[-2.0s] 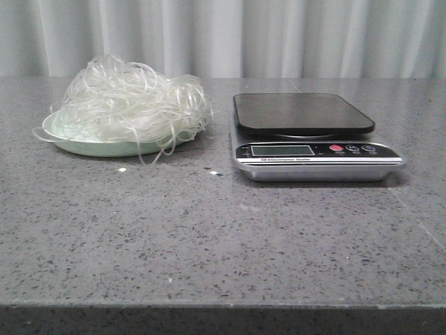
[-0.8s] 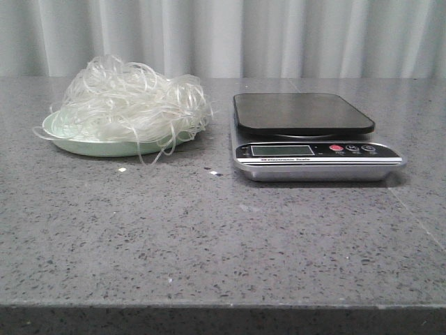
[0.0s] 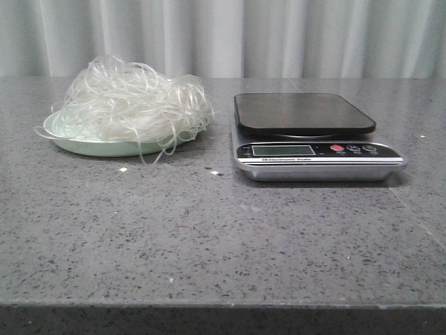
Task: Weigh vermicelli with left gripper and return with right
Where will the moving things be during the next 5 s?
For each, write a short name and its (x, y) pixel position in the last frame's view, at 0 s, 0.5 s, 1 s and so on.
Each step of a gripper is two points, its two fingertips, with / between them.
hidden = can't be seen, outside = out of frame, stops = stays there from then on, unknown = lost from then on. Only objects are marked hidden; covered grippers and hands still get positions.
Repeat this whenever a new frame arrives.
white vermicelli bundle: (133, 104) (133, 104) (133, 104) (133, 104) (135, 109) (135, 108) (139, 54) (217, 12) (291, 36) (298, 75) (298, 79)
left gripper: outside outside outside (79, 58)/(139, 54) (84, 99)/(133, 95) (105, 102)/(129, 100) outside outside outside (295, 11)/(321, 12) (293, 27)/(326, 28)

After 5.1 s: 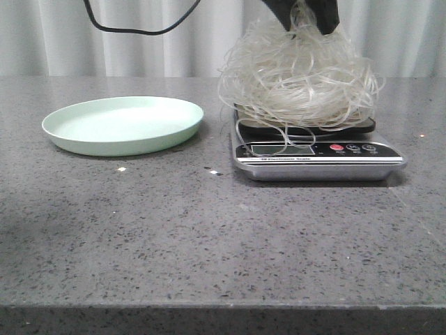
white vermicelli bundle: (298, 80) (298, 83) (297, 85) (297, 85) (297, 85) (297, 85) (297, 85) (297, 85) (297, 86) (298, 91) (297, 84)
right gripper: outside outside outside outside outside outside outside outside (292, 43)/(345, 42) (290, 85)/(333, 81) (307, 77)/(318, 77)

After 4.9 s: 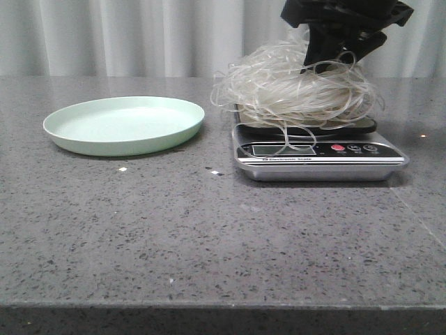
white vermicelli bundle: (298, 89) (293, 62) (289, 31) (239, 35) (160, 64) (127, 82) (127, 94) (129, 98) (132, 101) stops
right gripper: (307, 77)/(318, 77) outside outside outside outside outside (111, 61)/(124, 60) (112, 46)/(141, 46) (113, 31)/(158, 32) outside outside

